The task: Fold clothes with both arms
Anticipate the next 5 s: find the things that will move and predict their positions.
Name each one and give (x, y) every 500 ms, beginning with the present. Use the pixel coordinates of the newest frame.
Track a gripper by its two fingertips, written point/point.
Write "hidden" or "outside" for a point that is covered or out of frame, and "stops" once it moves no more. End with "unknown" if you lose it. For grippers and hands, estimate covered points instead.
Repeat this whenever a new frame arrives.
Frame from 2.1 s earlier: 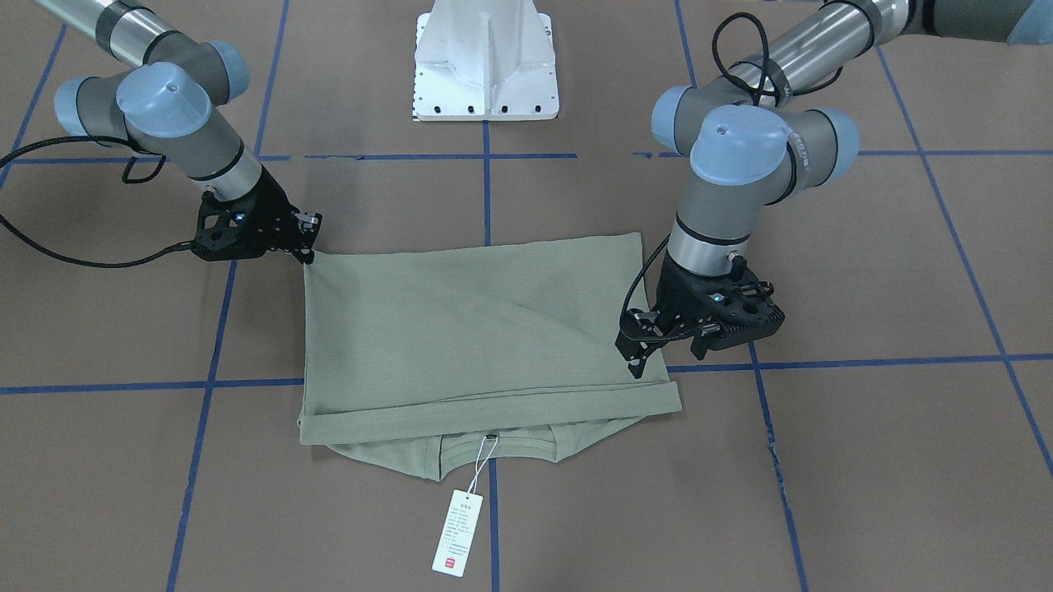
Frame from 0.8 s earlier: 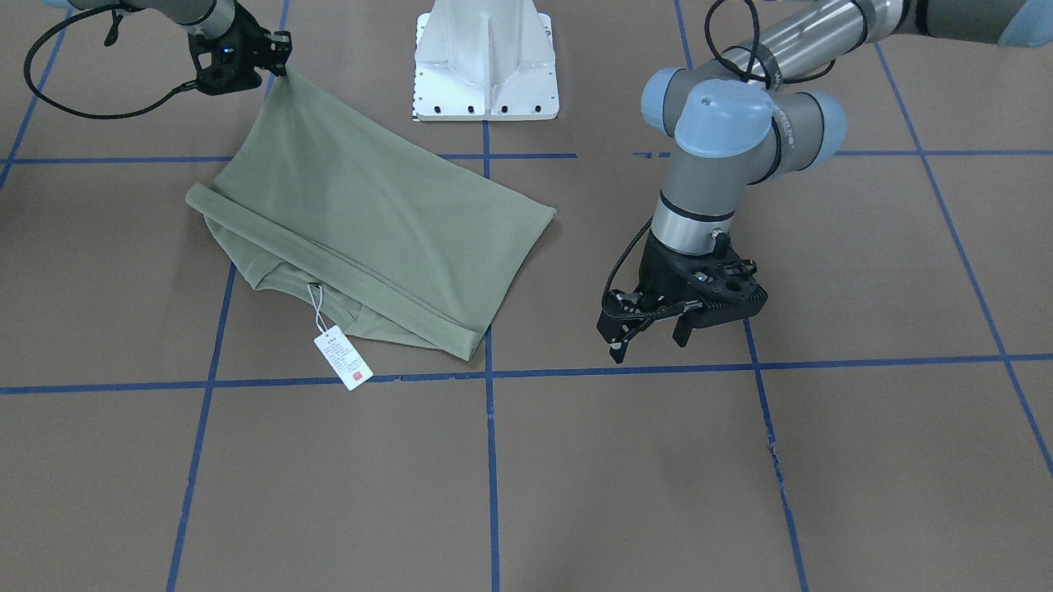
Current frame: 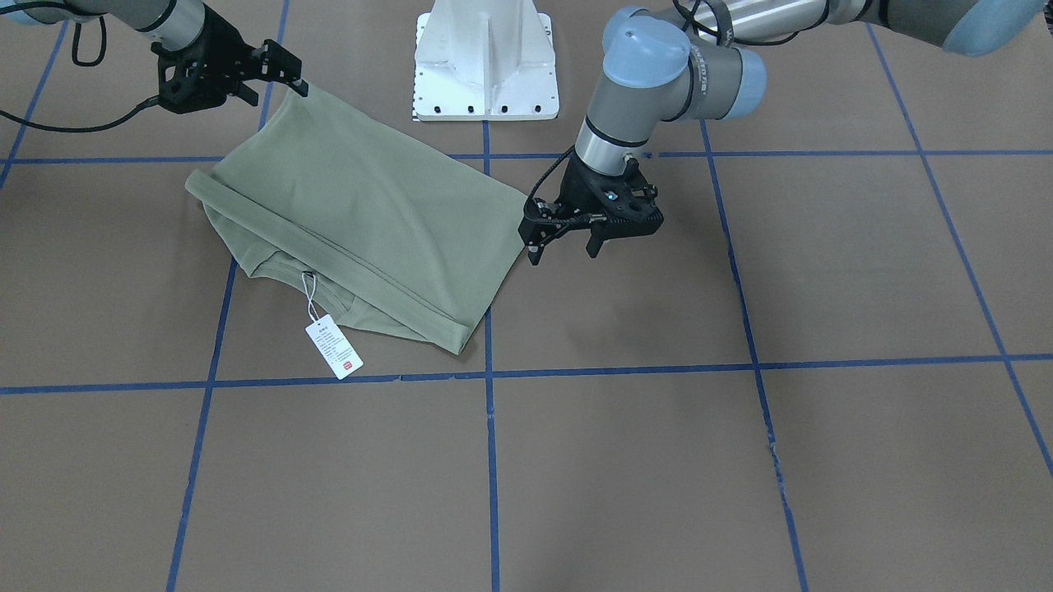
green shirt with tag: (359, 225) (359, 225) (359, 225) (360, 226) (371, 235) (412, 271) (454, 307) (480, 338) (485, 362) stops
robot's left gripper: (589, 257)/(535, 263) (556, 197)/(511, 208) (555, 201)/(515, 214) (539, 215)/(533, 217) (551, 235)/(550, 236) (595, 291)/(594, 291) (619, 382)/(617, 382) (602, 470)/(600, 471) (589, 508)/(582, 508) (637, 511)/(582, 513) (701, 453)/(635, 448)
robot's right gripper: (305, 94)/(261, 103) (287, 132)/(242, 143) (291, 147)/(246, 157) (290, 150)/(245, 160) (289, 152)/(244, 161) (289, 153)/(244, 162) (295, 155)/(250, 165) (297, 157)/(252, 167) (296, 162)/(250, 172) (310, 189)/(263, 197) (367, 214)/(312, 219)

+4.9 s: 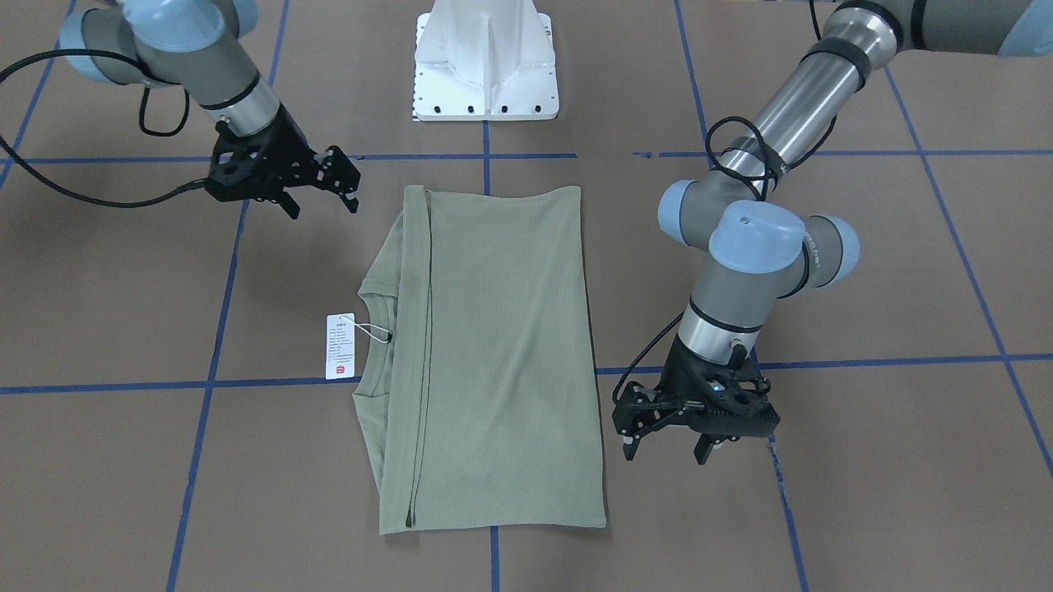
robot's left gripper: (692, 462)/(626, 458) (735, 406)/(670, 399) (742, 391)/(678, 383) (739, 390)/(675, 382) (737, 389)/(672, 381) (730, 386)/(666, 377) stops
robot's right gripper: (353, 210)/(299, 216) (428, 220)/(371, 223) (445, 215)/(391, 221) (432, 216)/(379, 223) (412, 225)/(358, 232) (359, 233)/(303, 242) (386, 238)/(327, 249) (435, 271)/(379, 285) (424, 267)/(370, 280) (417, 265)/(363, 276) (415, 265)/(360, 276)

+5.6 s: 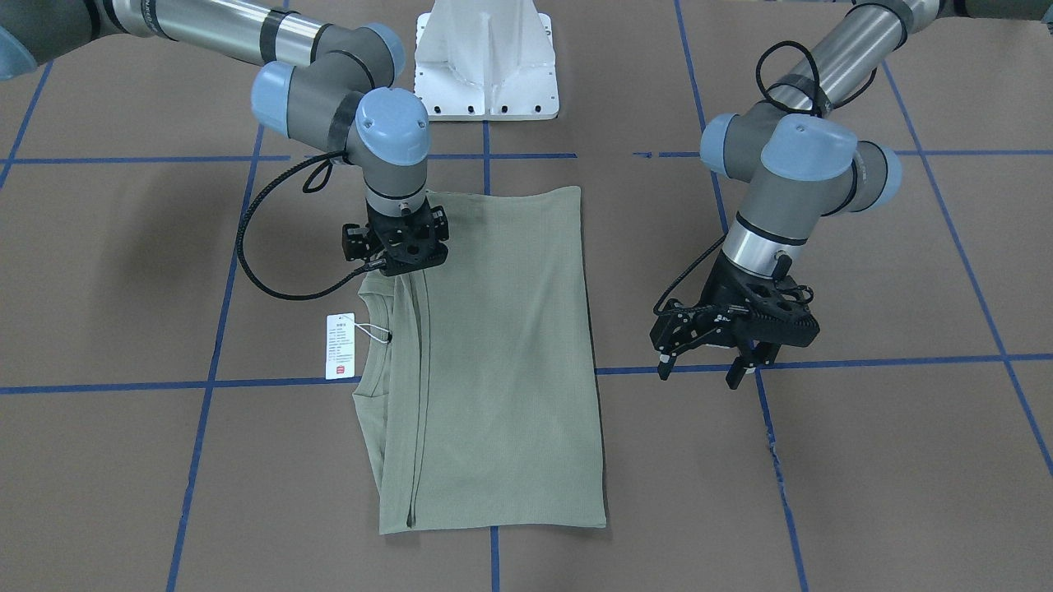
robot's left gripper: (727, 386)/(664, 377) (726, 385)/(663, 376) (725, 385)/(662, 376) (722, 384)/(659, 375) (720, 384)/(658, 375) (715, 381)/(653, 372) (716, 380)/(653, 370) (717, 378)/(654, 367) (716, 375)/(653, 363) stops
robot's right gripper: (423, 254)/(370, 266) (420, 251)/(368, 262) (413, 256)/(359, 268) (394, 264)/(339, 274) (370, 270)/(313, 280) (361, 271)/(303, 282) (400, 287)/(341, 301) (422, 320)/(364, 335) (407, 344)/(349, 360) (403, 350)/(344, 366) (371, 364)/(310, 382)

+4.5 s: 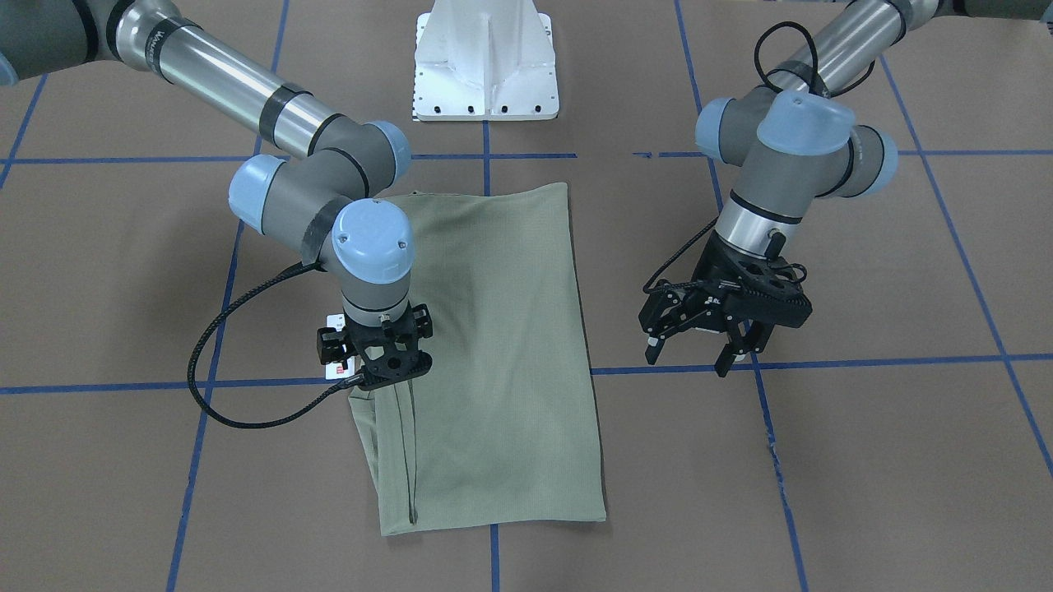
robot's left gripper: (714, 372)/(650, 360) (712, 372)/(648, 359) (711, 371)/(647, 358) (713, 371)/(649, 359) (715, 371)/(651, 358) (716, 367)/(653, 354) (715, 366)/(652, 352) (715, 365)/(651, 351) (704, 327)/(644, 311) (688, 230)/(637, 224) (599, 182)/(556, 186)
robot's right gripper: (403, 350)/(344, 366) (370, 364)/(309, 382) (339, 375)/(276, 395) (376, 389)/(312, 411) (400, 424)/(336, 447) (401, 444)/(339, 469) (377, 461)/(312, 484) (359, 471)/(292, 493) (381, 450)/(311, 474) (368, 354)/(296, 376) (337, 279)/(267, 299)

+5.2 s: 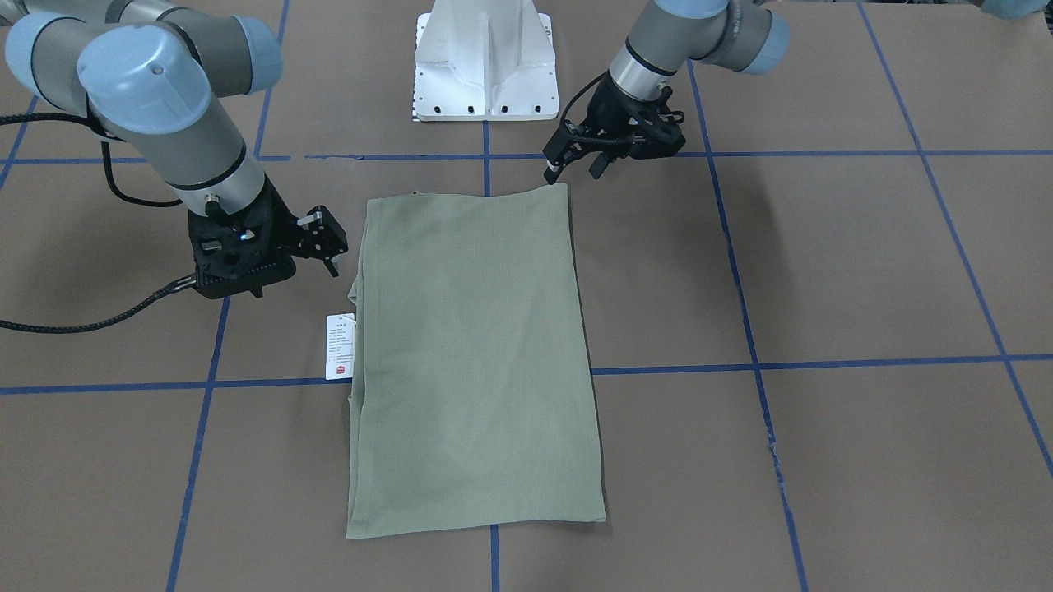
robot's left gripper: (580, 172)/(539, 176) (566, 180)/(525, 188) (572, 184)/(531, 195) (572, 187)/(532, 198) (569, 191)/(536, 200) (569, 196)/(541, 204) (561, 200)/(548, 204) (549, 195)/(548, 196) (544, 185)/(543, 185) (543, 181)/(541, 182) (540, 177)/(539, 178)
robot's right gripper: (331, 264)/(262, 283) (338, 254)/(271, 273) (340, 255)/(273, 273) (339, 256)/(272, 274) (339, 257)/(272, 275) (339, 257)/(272, 275) (339, 257)/(272, 275) (338, 256)/(272, 274) (374, 238)/(313, 241) (409, 202)/(358, 190) (426, 194)/(379, 179)

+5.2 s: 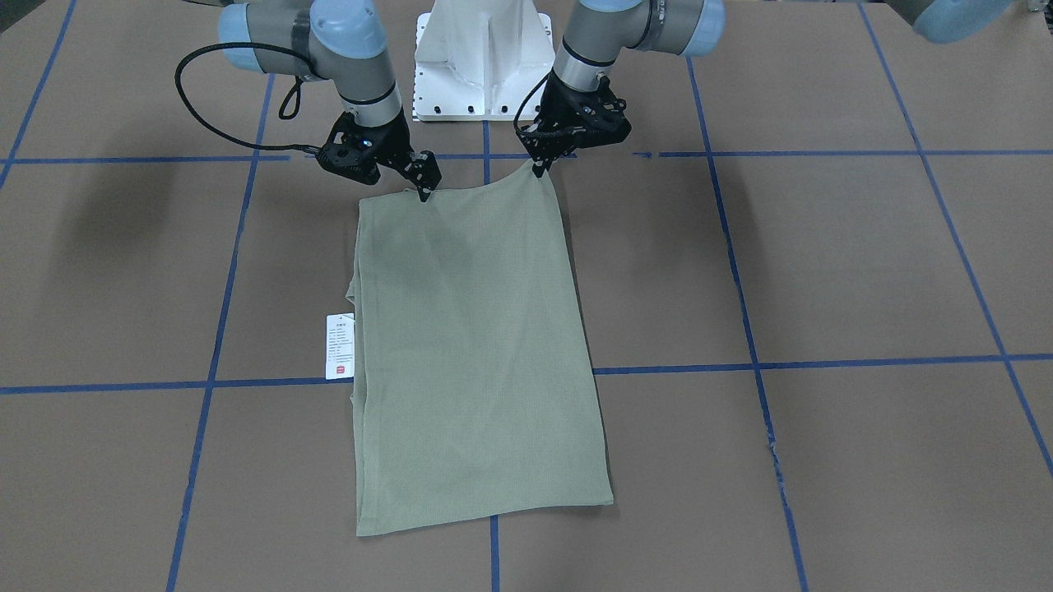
green shirt with tag: (474, 355) (474, 355) (474, 355) (474, 355) (474, 355) (474, 355) (474, 350) (474, 346) (474, 338) (478, 279) (482, 230)
robot's left gripper: (539, 176)/(538, 176) (538, 175)/(537, 175) (538, 175)/(537, 175) (538, 175)/(537, 175) (538, 175)/(537, 175) (538, 174)/(537, 175) (538, 175)/(537, 175) (538, 175)/(537, 175) (542, 163)/(541, 163) (556, 107)/(554, 107) (547, 81)/(546, 81)
robot's right gripper: (424, 199)/(378, 183) (419, 207)/(374, 190) (417, 211)/(372, 193) (415, 210)/(371, 190) (415, 209)/(372, 188) (413, 209)/(377, 190) (408, 205)/(391, 196) (408, 198)/(407, 198) (421, 183)/(421, 182) (434, 111)/(433, 110) (434, 101)/(432, 100)

